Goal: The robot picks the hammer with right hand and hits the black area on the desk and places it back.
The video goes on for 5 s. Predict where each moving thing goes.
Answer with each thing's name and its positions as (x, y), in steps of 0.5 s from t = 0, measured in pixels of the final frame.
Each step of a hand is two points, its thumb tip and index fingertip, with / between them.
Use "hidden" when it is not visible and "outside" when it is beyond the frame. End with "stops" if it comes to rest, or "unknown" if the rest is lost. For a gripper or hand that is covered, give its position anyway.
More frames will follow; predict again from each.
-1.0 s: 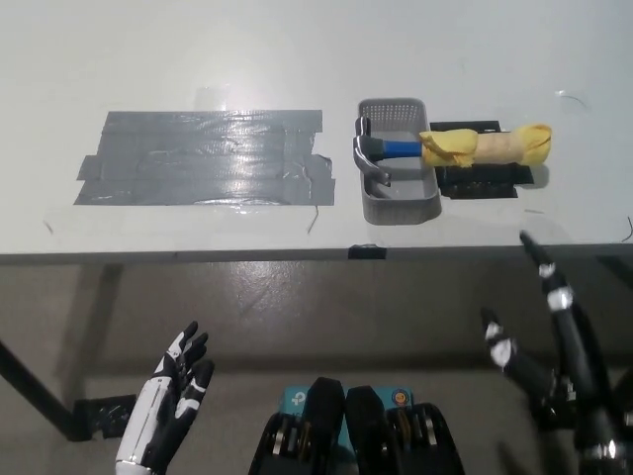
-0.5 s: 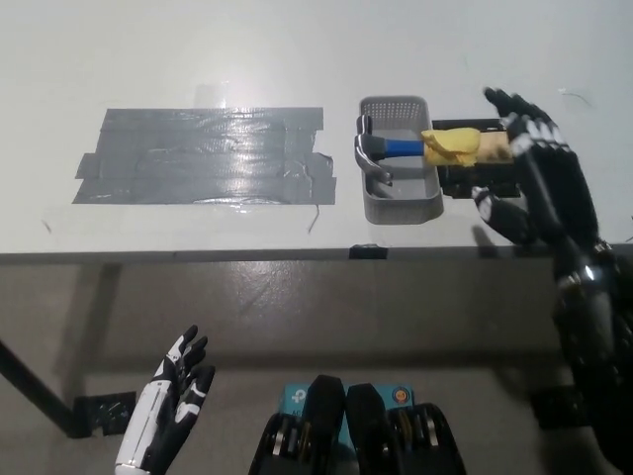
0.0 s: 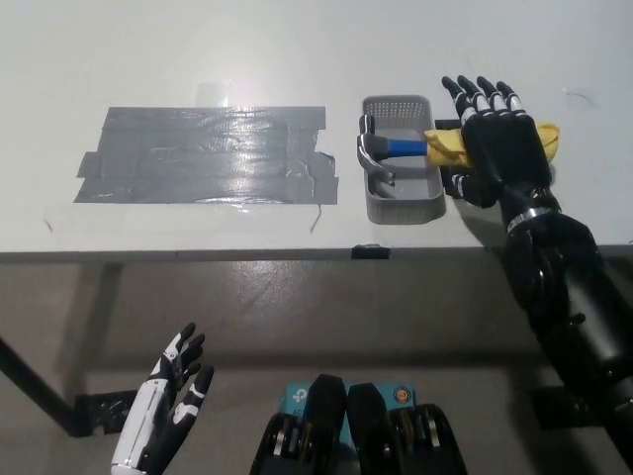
claw hammer with yellow-wrapped handle: (455, 148) (455, 148) (455, 148) (458, 148) (461, 156) (471, 153) (527, 143) (556, 146) (551, 154) (556, 133) (548, 132)
left robot hand: (210, 368)/(192, 325) (209, 368)/(193, 323) (209, 368)/(194, 323) (210, 369)/(195, 323) (211, 368)/(195, 323) (210, 365)/(200, 323) (210, 363)/(209, 328) (210, 360)/(213, 326) (209, 356)/(216, 326) (203, 346)/(222, 327) (192, 345)/(229, 334)
right robot hand: (446, 176)/(444, 79) (451, 174)/(451, 78) (462, 179)/(456, 89) (476, 179)/(468, 121) (479, 186)/(477, 141) (481, 194)/(488, 133) (513, 186)/(550, 135) (537, 188)/(577, 144) (544, 204)/(567, 146) (558, 180)/(572, 118) (559, 183)/(565, 117)

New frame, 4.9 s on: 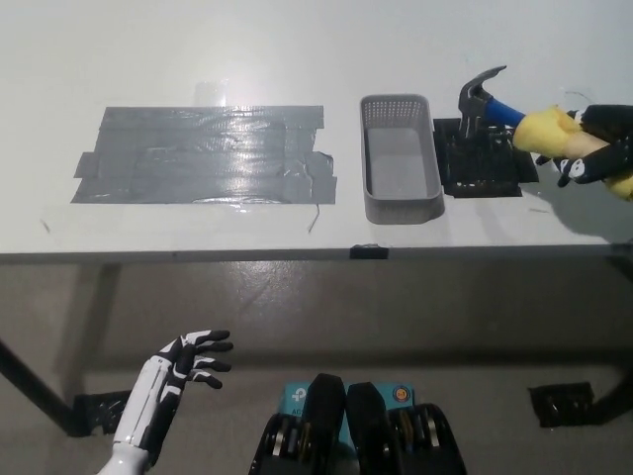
claw hammer with yellow-wrapped handle: (549, 133) (558, 109) (585, 71) (566, 145) (556, 179) (570, 155) (559, 144) (562, 144) (562, 152) stops
left robot hand: (191, 345)/(228, 333) (194, 345)/(230, 336) (195, 344)/(231, 337) (195, 344)/(231, 337) (195, 344)/(232, 338) (198, 344)/(231, 339) (196, 344)/(231, 339) (196, 345)/(231, 338) (209, 347)/(224, 325) (205, 347)/(203, 306) (199, 324)/(202, 280)
right robot hand: (560, 184)/(566, 117) (563, 162)/(578, 97) (581, 130)/(609, 65) (569, 194)/(582, 132) (571, 225)/(568, 160) (589, 202)/(581, 135) (559, 190)/(572, 131) (546, 173)/(570, 119) (562, 119)/(613, 42) (577, 37)/(631, 3) (489, 219)/(575, 141)

